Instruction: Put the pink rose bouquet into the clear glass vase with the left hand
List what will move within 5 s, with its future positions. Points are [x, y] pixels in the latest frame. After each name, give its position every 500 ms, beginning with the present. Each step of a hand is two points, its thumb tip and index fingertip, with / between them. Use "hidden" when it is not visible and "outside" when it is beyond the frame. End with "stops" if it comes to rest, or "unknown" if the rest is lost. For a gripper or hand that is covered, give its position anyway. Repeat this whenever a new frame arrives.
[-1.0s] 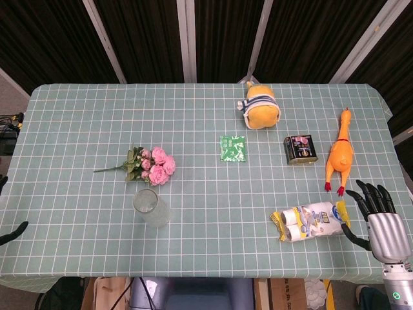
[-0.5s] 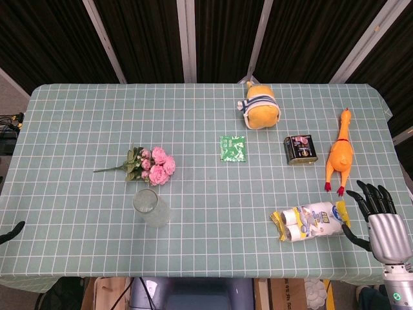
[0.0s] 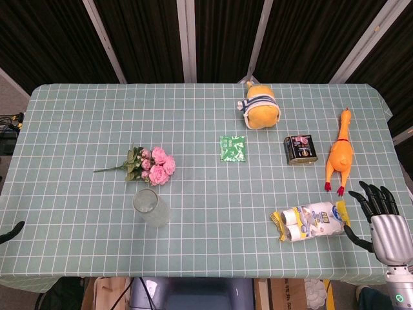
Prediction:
pink rose bouquet: [146, 166] [146, 166] [146, 166] [146, 166] [146, 166] [146, 166] [145, 165] [127, 147] [95, 130] [88, 149] [101, 165]
left robot hand: [24, 222]/[1, 178] [39, 210]/[25, 163] [75, 189]/[73, 143] [112, 182]/[114, 140] [139, 183]/[143, 142] [146, 184]/[152, 146] [146, 174]/[151, 147] [124, 159]/[127, 127] [83, 147]/[90, 104] [84, 169]/[96, 119] [99, 187]/[115, 134]
right robot hand: [345, 226]/[349, 192] [345, 225]/[349, 191] [346, 225]/[350, 191] [346, 224]/[350, 190] [348, 223]/[352, 190] [350, 223]/[356, 190] [351, 223]/[357, 189] [351, 224]/[356, 190] [349, 224]/[354, 190] [349, 224]/[355, 190] [351, 223]/[357, 189]

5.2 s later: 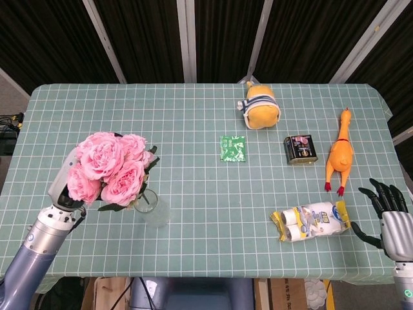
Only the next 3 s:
pink rose bouquet: [112, 171] [116, 170] [122, 191] [125, 196] [127, 196] [125, 192] [125, 192]
left robot hand: [108, 192]/[126, 139] [112, 191]/[129, 141] [120, 216]/[136, 162] [118, 221]/[131, 163] [114, 220]/[123, 160] [77, 216]/[75, 162] [43, 233]/[21, 184]

